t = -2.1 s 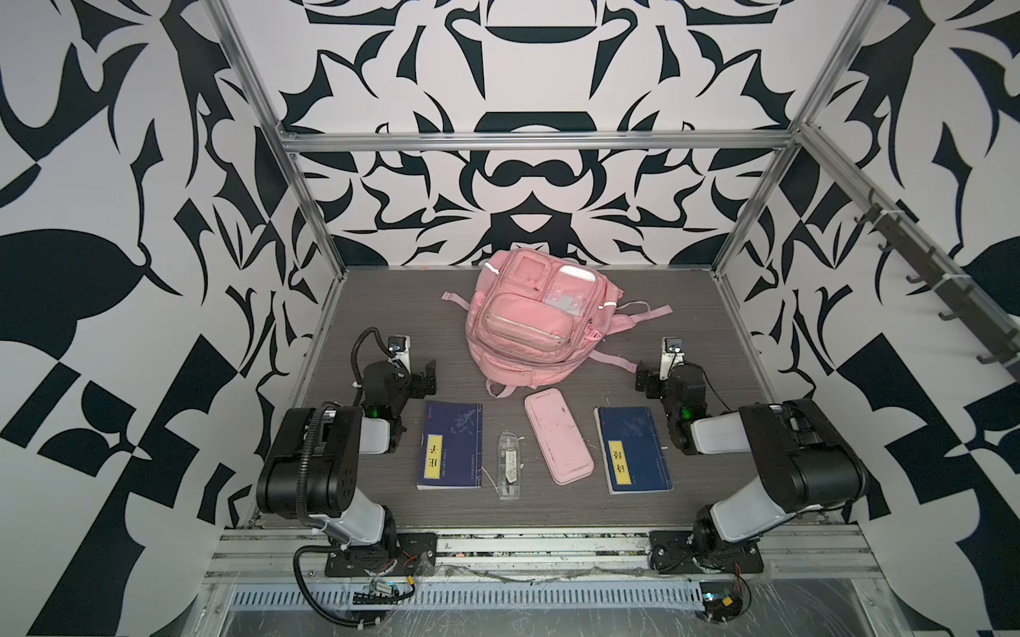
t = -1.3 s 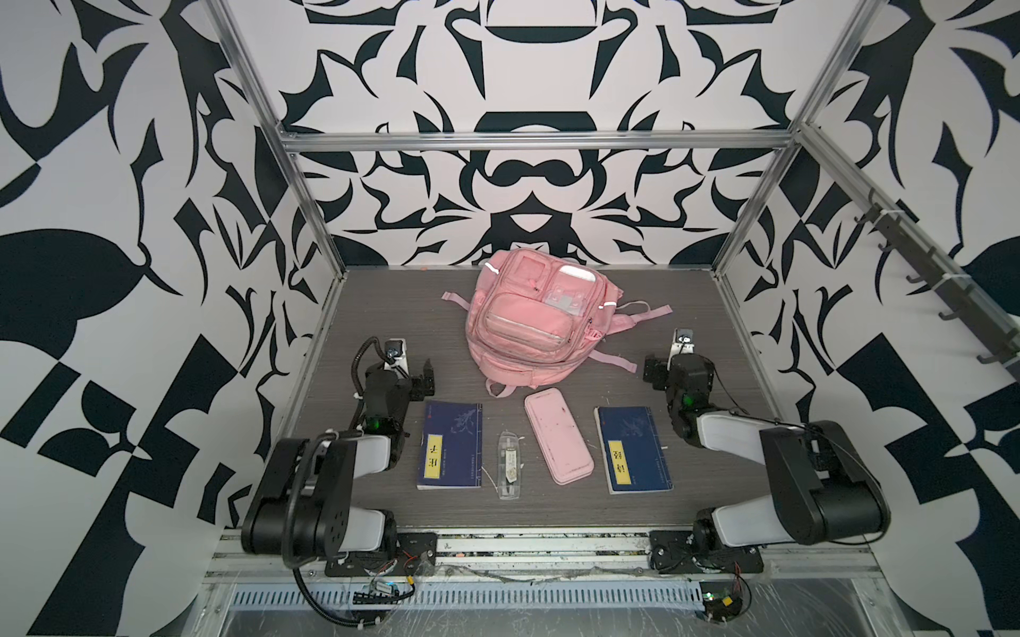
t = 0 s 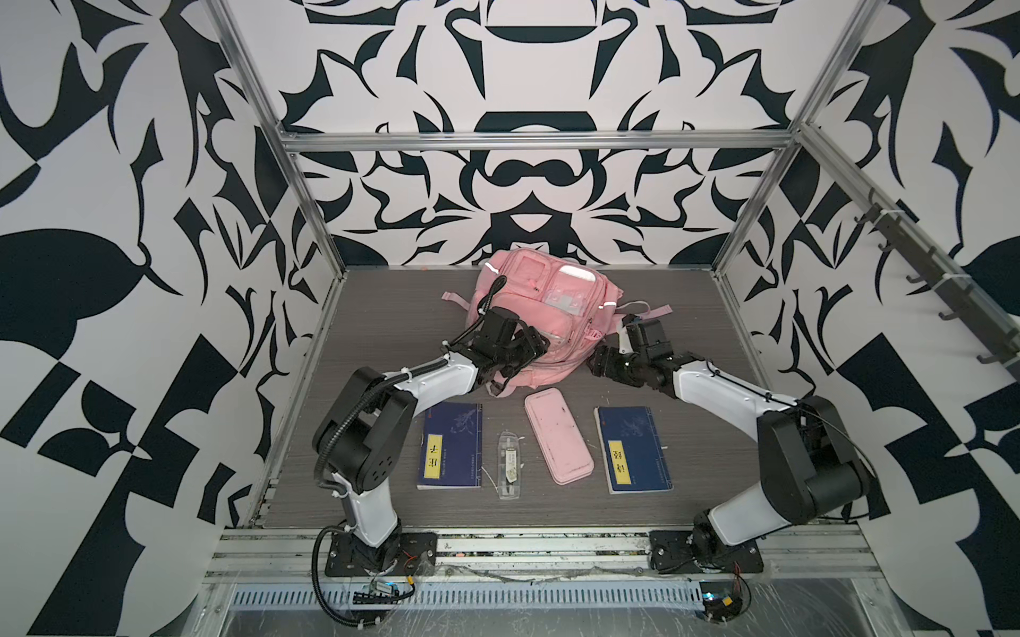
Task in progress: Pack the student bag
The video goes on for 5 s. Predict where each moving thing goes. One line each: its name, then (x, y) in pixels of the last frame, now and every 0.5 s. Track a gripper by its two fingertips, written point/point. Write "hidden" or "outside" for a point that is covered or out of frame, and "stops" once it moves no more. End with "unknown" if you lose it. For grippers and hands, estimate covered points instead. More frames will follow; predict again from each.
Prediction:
pink backpack: (542, 315) (542, 315) (535, 315) (520, 315) (520, 315) (520, 315) (520, 315) (523, 314) stops
robot's left gripper: (527, 358)/(547, 342) (538, 351)/(549, 339) (521, 349)/(522, 348) (496, 341)/(497, 340) (494, 339)/(496, 338) (495, 340)/(497, 339) (496, 341)/(497, 341) (495, 341)/(497, 340) (496, 337)/(497, 336) (494, 335)/(495, 334) (467, 317)/(484, 307)
robot's right gripper: (588, 362)/(613, 370) (583, 366)/(605, 373) (584, 365)/(603, 371) (570, 365)/(585, 366) (560, 366)/(571, 364) (559, 361)/(572, 356) (561, 361)/(564, 360) (562, 367)/(563, 366) (537, 374)/(538, 373) (495, 382)/(497, 381) (524, 385)/(525, 385)

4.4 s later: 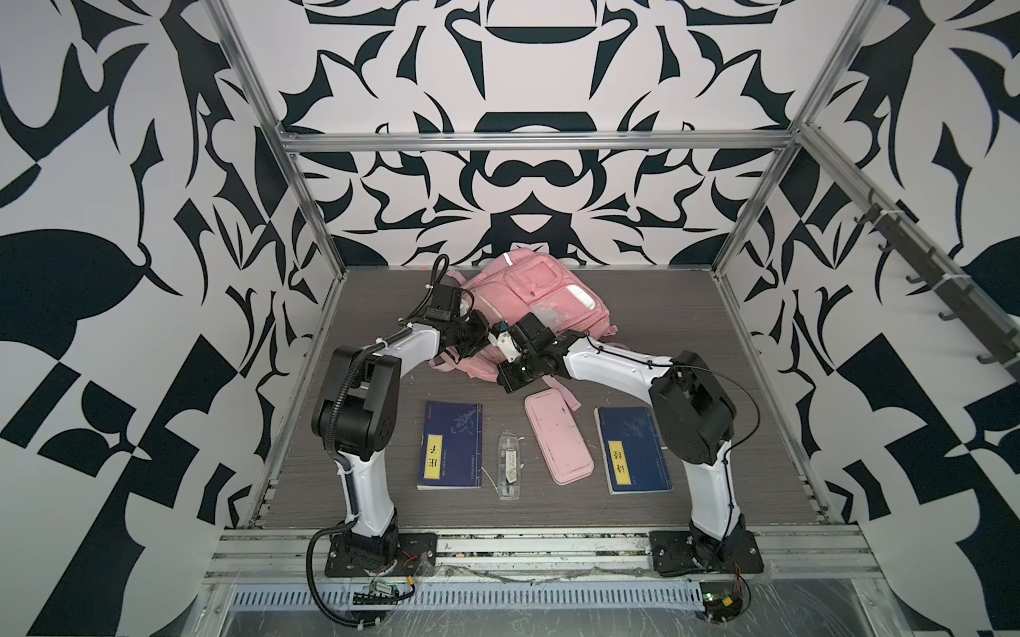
pink backpack: (524, 314) (528, 317) (532, 322) (532, 325) (525, 327) (507, 330) (496, 320) stops
robot's left gripper: (495, 335)/(496, 334) (471, 322)/(488, 311) (475, 337)/(489, 330) (488, 328)/(489, 328) (488, 329)/(489, 329) (456, 342)/(456, 341) (463, 337)/(464, 336) (468, 337)/(468, 336) (473, 343)/(475, 340) (490, 352)/(496, 346) (490, 354)/(502, 343)
robot's right gripper: (497, 382)/(499, 381) (515, 385)/(516, 384) (538, 385)/(539, 385) (525, 395)/(526, 395) (489, 395)/(490, 395) (491, 390)/(493, 390) (519, 379)/(525, 378) (535, 372)/(547, 369) (544, 346)/(553, 350) (546, 314)/(557, 319) (560, 350)/(575, 350)

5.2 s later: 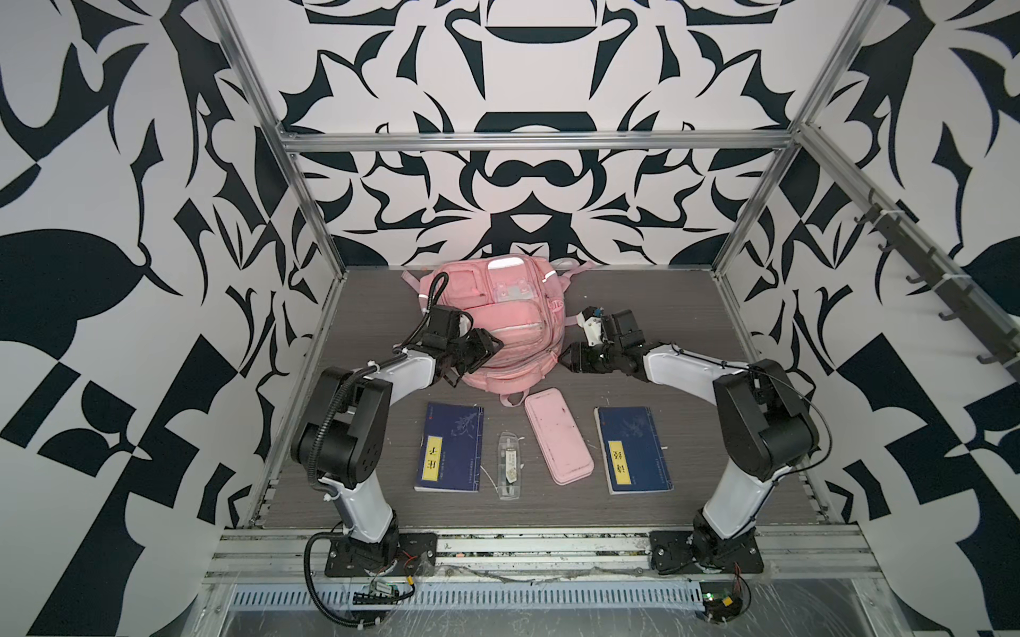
robot's right gripper: (559, 359)/(573, 360) (550, 353)/(560, 356) (549, 354)/(557, 357) (549, 354)/(554, 357) (549, 355)/(552, 357) (549, 361)/(555, 363) (542, 365)/(553, 362) (550, 363)/(562, 359) (546, 362)/(556, 358) (547, 360)/(551, 358) (546, 362)/(547, 361)

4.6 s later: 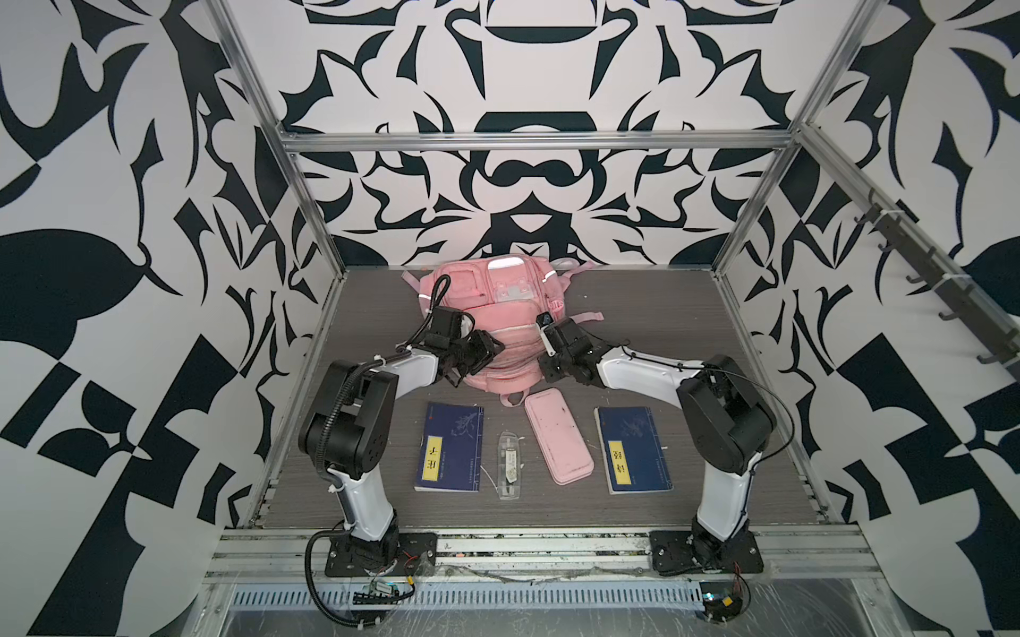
pink backpack: (499, 320) (499, 320) (498, 320) (498, 320) (506, 320) (518, 322) stops
robot's left gripper: (492, 358)/(503, 347) (493, 356)/(503, 345) (493, 354)/(503, 343) (496, 350)/(506, 338) (485, 344)/(499, 332) (459, 357)/(476, 349) (474, 373)/(482, 367) (478, 371)/(482, 368) (476, 369)/(481, 365) (459, 346)/(475, 335) (471, 333)/(486, 326)
robot's right gripper: (548, 360)/(550, 359) (541, 363)/(542, 362) (507, 381)/(508, 380) (495, 383)/(496, 382) (507, 377)/(508, 377) (542, 375)/(543, 375) (536, 382)/(536, 382) (504, 387)/(505, 387) (482, 386)/(483, 386) (494, 391)/(494, 391) (500, 390)/(501, 390)

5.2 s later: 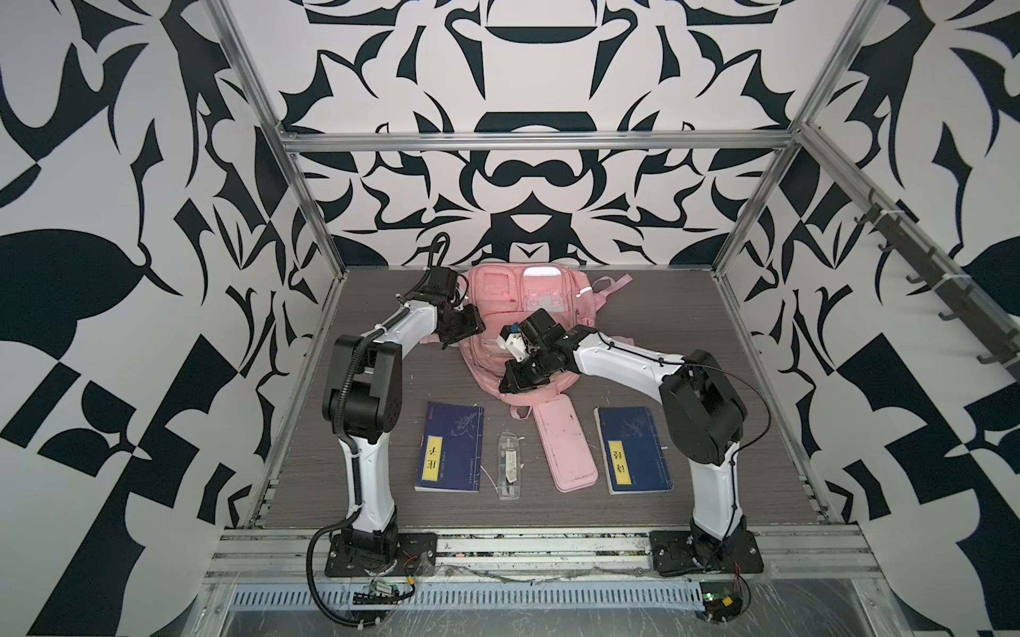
pink backpack: (523, 328) (523, 328) (502, 328) (483, 322) (481, 322) (489, 322) (496, 323) (504, 323) (507, 323) stops
robot's left gripper: (467, 334)/(484, 327) (474, 332)/(484, 328) (458, 339)/(459, 338) (451, 340)/(451, 339) (451, 339)/(452, 337) (451, 347)/(464, 332) (466, 359)/(478, 348) (469, 357)/(478, 348) (467, 358)/(479, 347) (445, 360)/(464, 348) (460, 366)/(462, 364)
robot's right gripper: (500, 390)/(501, 390) (500, 389)/(501, 389) (497, 385)/(497, 385) (476, 390)/(477, 390) (465, 390)/(466, 390) (512, 377)/(513, 377) (513, 400)/(514, 400) (489, 393)/(490, 393) (480, 392)/(481, 392) (518, 379)/(519, 379) (518, 386)/(518, 386)

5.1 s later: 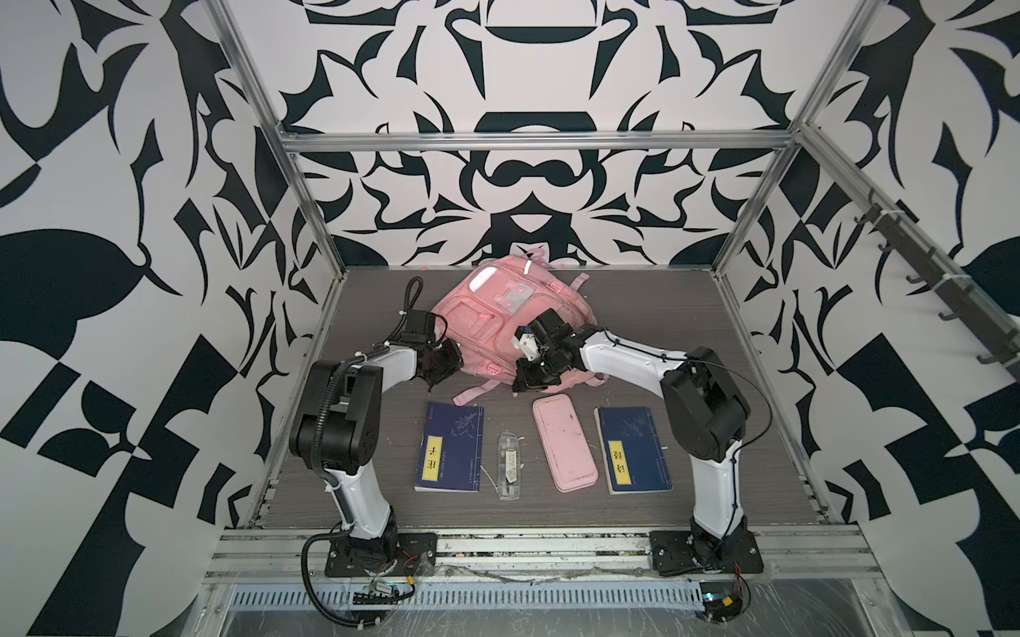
robot's left gripper: (461, 364)/(462, 364) (460, 364)/(460, 364) (450, 366)/(450, 366) (454, 363)/(454, 362) (458, 366)/(461, 362) (450, 377)/(466, 360) (427, 378)/(453, 362) (414, 426)/(443, 407) (420, 440)/(446, 420) (423, 441)/(443, 426) (425, 443)/(440, 431)
robot's right gripper: (513, 389)/(514, 389) (481, 381)/(482, 381) (469, 380)/(470, 380) (466, 384)/(467, 383) (478, 371)/(489, 369) (517, 378)/(532, 374) (544, 390)/(560, 387) (498, 421)/(514, 417) (466, 443)/(482, 438) (468, 447)/(483, 442) (470, 438)/(486, 434)

